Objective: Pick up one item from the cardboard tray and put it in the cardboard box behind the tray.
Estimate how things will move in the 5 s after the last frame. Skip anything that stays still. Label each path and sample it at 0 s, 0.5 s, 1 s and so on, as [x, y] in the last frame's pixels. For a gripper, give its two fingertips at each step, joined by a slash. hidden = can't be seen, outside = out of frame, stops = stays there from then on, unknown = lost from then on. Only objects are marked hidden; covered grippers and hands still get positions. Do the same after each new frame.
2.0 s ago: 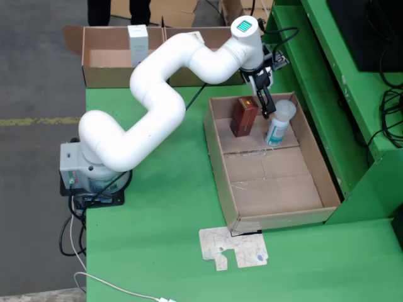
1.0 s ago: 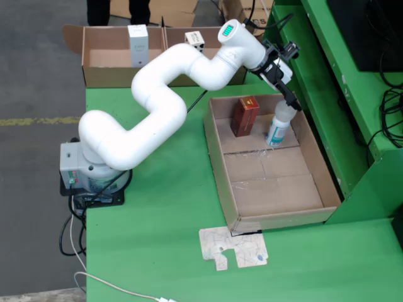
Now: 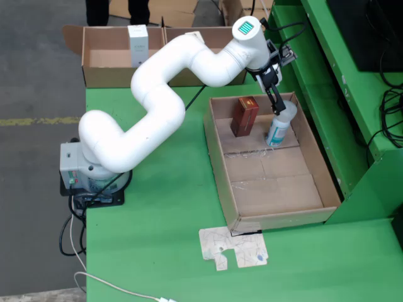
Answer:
black two-finger gripper: [278, 114]/[262, 85] [267, 127]/[251, 96] [266, 128]/[249, 98] [263, 128]/[246, 97] [258, 129]/[241, 97] [254, 126]/[238, 94] [252, 124]/[237, 92] [253, 122]/[238, 90] [255, 122]/[239, 91] stops

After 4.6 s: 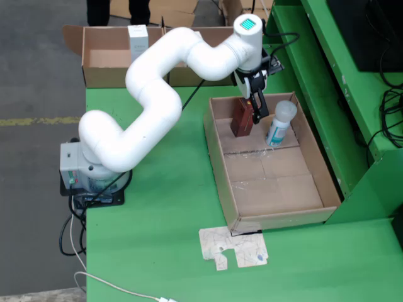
black two-finger gripper: [256, 123]/[240, 91] [257, 123]/[241, 92] [258, 124]/[242, 93] [259, 124]/[243, 93] [259, 124]/[243, 93] [259, 124]/[243, 93] [258, 123]/[243, 94] [256, 120]/[244, 97] [253, 116]/[246, 101] stops

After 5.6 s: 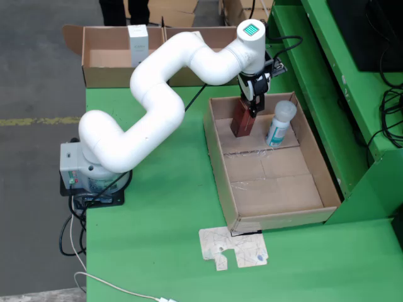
dark red carton: [244, 117] [247, 116] [254, 111] [264, 104] [275, 98] [277, 93] [269, 92] [253, 94] [247, 90] [247, 84] [255, 74]
black two-finger gripper: [253, 116]/[246, 101] [256, 115]/[248, 101] [263, 109]/[256, 95] [272, 102]/[264, 89] [281, 96]/[273, 83] [283, 90]/[274, 78] [274, 89]/[266, 76] [259, 91]/[252, 77] [252, 87]/[245, 73] [252, 80]/[244, 66] [260, 72]/[252, 58]

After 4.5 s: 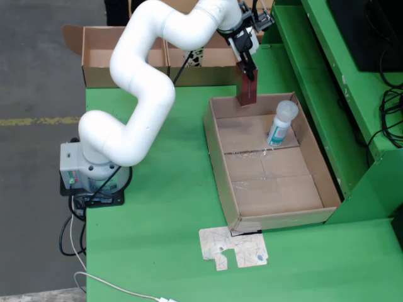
dark red carton: [247, 84] [255, 74] [263, 64] [266, 60] [266, 60] [266, 60] [266, 60] [266, 60] [266, 60] [262, 62] [256, 61]
black two-finger gripper: [252, 80]/[244, 66] [260, 72]/[252, 58] [268, 63]/[260, 50] [271, 60]/[263, 47] [271, 60]/[263, 47] [271, 60]/[263, 47] [271, 60]/[263, 47] [271, 60]/[263, 47] [271, 60]/[263, 47] [266, 61]/[258, 48] [260, 59]/[252, 45]

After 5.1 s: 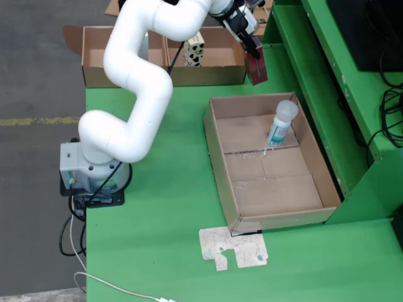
dark red carton: [254, 61] [258, 57] [266, 49] [273, 43] [276, 38] [276, 35] stops
black two-finger gripper: [258, 58]/[251, 45] [260, 52]/[253, 39] [267, 44]/[260, 32] [275, 37]/[267, 25] [278, 32]/[270, 20] [278, 29]/[270, 18] stops

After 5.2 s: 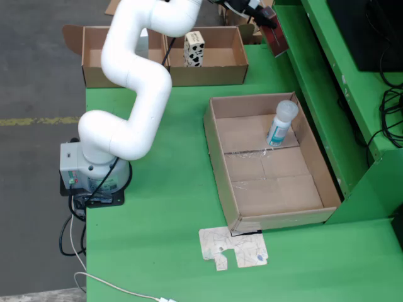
dark red carton: [273, 32] [262, 42] [251, 52] [245, 57] [237, 55] [227, 52] [224, 53] stops
black two-finger gripper: [275, 26]/[267, 15] [266, 36]/[258, 24] [257, 46]/[249, 33] [252, 50]/[244, 38] [244, 51]/[237, 38] [236, 50]/[227, 36] [232, 52]/[224, 38] stops

